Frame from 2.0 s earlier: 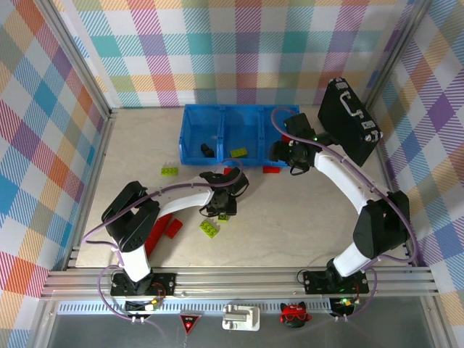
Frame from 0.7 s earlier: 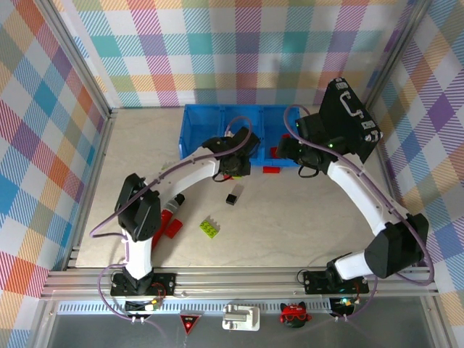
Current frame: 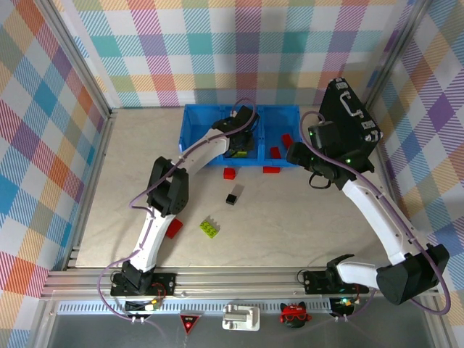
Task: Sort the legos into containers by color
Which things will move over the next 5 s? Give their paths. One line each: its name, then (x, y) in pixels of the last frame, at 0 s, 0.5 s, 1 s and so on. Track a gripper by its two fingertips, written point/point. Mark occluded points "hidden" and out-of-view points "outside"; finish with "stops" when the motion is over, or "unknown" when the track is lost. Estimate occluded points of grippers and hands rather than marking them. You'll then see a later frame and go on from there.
blue three-compartment bin: (240, 136) (240, 136) (241, 136) (241, 136) (241, 136) (241, 136) (241, 136) (244, 139) (246, 146) (240, 147) (237, 147)
lime green brick: hidden (250, 152) (249, 151) (249, 151) (249, 151) (249, 151) (249, 151) (250, 154) (252, 161) (247, 162) (246, 162)
lime green brick: (239, 152) (237, 153) (236, 153) (236, 153) (236, 153) (236, 153) (236, 153) (238, 157) (239, 164) (235, 165) (233, 166)
red rectangular brick: (288, 141) (288, 141) (289, 141) (289, 141) (289, 141) (289, 141) (289, 141) (291, 145) (295, 152) hidden hidden
red rectangular brick: (271, 170) (272, 170) (272, 170) (272, 170) hidden hidden hidden hidden hidden (274, 182) (275, 180)
red square brick: (229, 173) (229, 173) (229, 173) (229, 173) (229, 173) (229, 173) (229, 173) (229, 176) (229, 181) stops
robot's left gripper: (239, 144)/(246, 144) (244, 143)/(253, 143) (241, 140)/(251, 140) (226, 145)/(236, 145) (217, 145)/(228, 145) (214, 147)/(225, 147) (213, 148)/(224, 148) stops
robot's right gripper: (294, 153)/(316, 160) (296, 157)/(317, 164) (287, 164)/(307, 168) (273, 170)/(293, 171) (264, 176)/(285, 176) (263, 171)/(282, 171) (265, 170)/(280, 170) (268, 174)/(283, 174) (270, 182)/(285, 182) (266, 184)/(281, 183) (266, 186)/(281, 185)

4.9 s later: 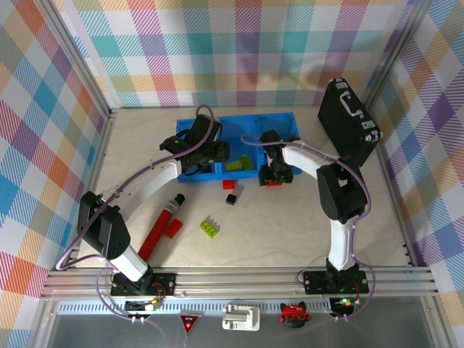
red rectangular brick: (275, 183) (277, 170) (280, 158) (282, 157) (289, 158) (289, 158) hidden hidden hidden hidden hidden
robot's left gripper: (213, 151)/(224, 151) (212, 153)/(223, 153) (190, 172)/(201, 171) (175, 174)/(185, 172) (179, 160)/(188, 159) (180, 150)/(189, 148) (179, 139)/(188, 137) (149, 152)/(162, 146) (157, 171)/(175, 161) (160, 175)/(178, 169) (152, 174)/(168, 171)
robot's right gripper: (265, 185)/(280, 184) (268, 180)/(284, 178) (273, 154)/(289, 153) (273, 159)/(290, 158) (275, 157)/(293, 156) (270, 147)/(288, 149) (258, 170)/(276, 171) stops

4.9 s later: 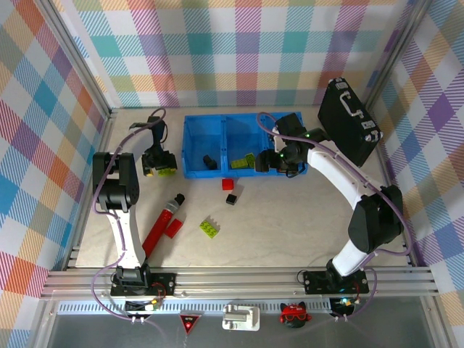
lime green brick: (167, 171) (166, 171) (166, 172) (164, 171) hidden hidden hidden hidden hidden hidden (250, 155)
robot's left gripper: (154, 175)/(171, 171) (154, 175)/(173, 170) (156, 177)/(175, 173) (158, 175)/(172, 172) (152, 165)/(166, 162) (147, 149)/(161, 145) (157, 135)/(171, 131) (193, 135)/(208, 133) (231, 151)/(245, 150) (243, 143)/(257, 143) (241, 144)/(259, 144)
robot's right gripper: (259, 170)/(277, 171) (259, 170)/(277, 171) (259, 170)/(277, 171) (260, 170)/(278, 171) (262, 170)/(280, 170) (264, 169)/(282, 169) (267, 165)/(286, 165) (277, 165)/(296, 166) (284, 167)/(303, 168) stops

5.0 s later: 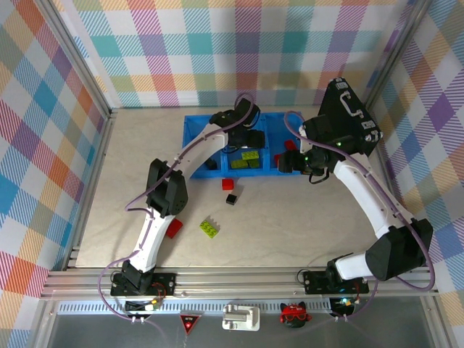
robot's left gripper: (241, 144)/(259, 144) (229, 134)/(248, 133) (186, 153)/(203, 148) (169, 158)/(185, 151) (164, 161)/(180, 153) (172, 186)/(189, 180) stops
robot's right gripper: (283, 167)/(303, 169) (274, 170)/(292, 171) (254, 183)/(271, 183) (231, 190)/(246, 187) (224, 201)/(240, 195) (224, 198)/(239, 193) (220, 181)/(237, 179) (218, 180)/(234, 180) (222, 185)/(236, 185) (224, 184)/(235, 184) (225, 170)/(237, 170)

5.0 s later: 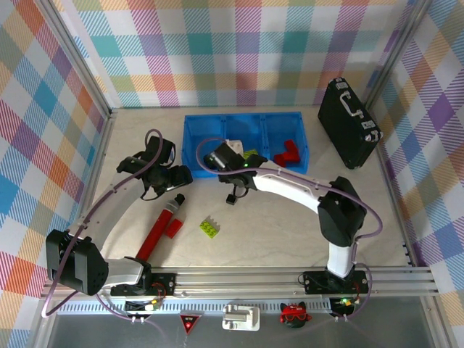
robot's left gripper: (170, 186)/(187, 180) (173, 186)/(190, 181) (173, 186)/(190, 181) (173, 188)/(190, 183) (175, 200)/(192, 196) (165, 219)/(183, 210) (163, 229)/(180, 214) (165, 234)/(183, 218) (168, 235)/(184, 220) (169, 232)/(181, 220) (177, 216)/(190, 206)
robot's right gripper: (226, 170)/(237, 169) (261, 148)/(273, 149) (274, 137)/(284, 139) (275, 140)/(286, 143) (277, 133)/(289, 136) (279, 129)/(292, 133) (279, 137)/(292, 141) (280, 138)/(293, 142) stops

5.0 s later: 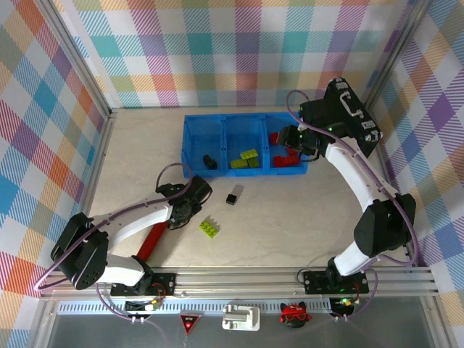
red rectangular brick: hidden hidden (237, 174) (244, 166) (253, 156) (275, 138) (282, 135) (278, 143) (276, 146) stops
robot's left gripper: (176, 217)/(189, 207) (209, 191)/(223, 185) (233, 175)/(242, 165) (241, 171)/(248, 159) (240, 174)/(250, 157) (220, 179)/(235, 164) (200, 200)/(221, 195) (192, 213)/(217, 212) (192, 217)/(217, 223) (201, 217)/(222, 228) (203, 219)/(222, 231)
robot's right gripper: (281, 141)/(294, 145) (270, 151)/(282, 154) (252, 179)/(263, 180) (239, 168)/(248, 169) (241, 166)/(245, 166) (271, 144)/(276, 145) (278, 142)/(283, 144) (278, 149)/(288, 152) (281, 134)/(292, 138) (287, 136)/(300, 140) (289, 141)/(302, 145)

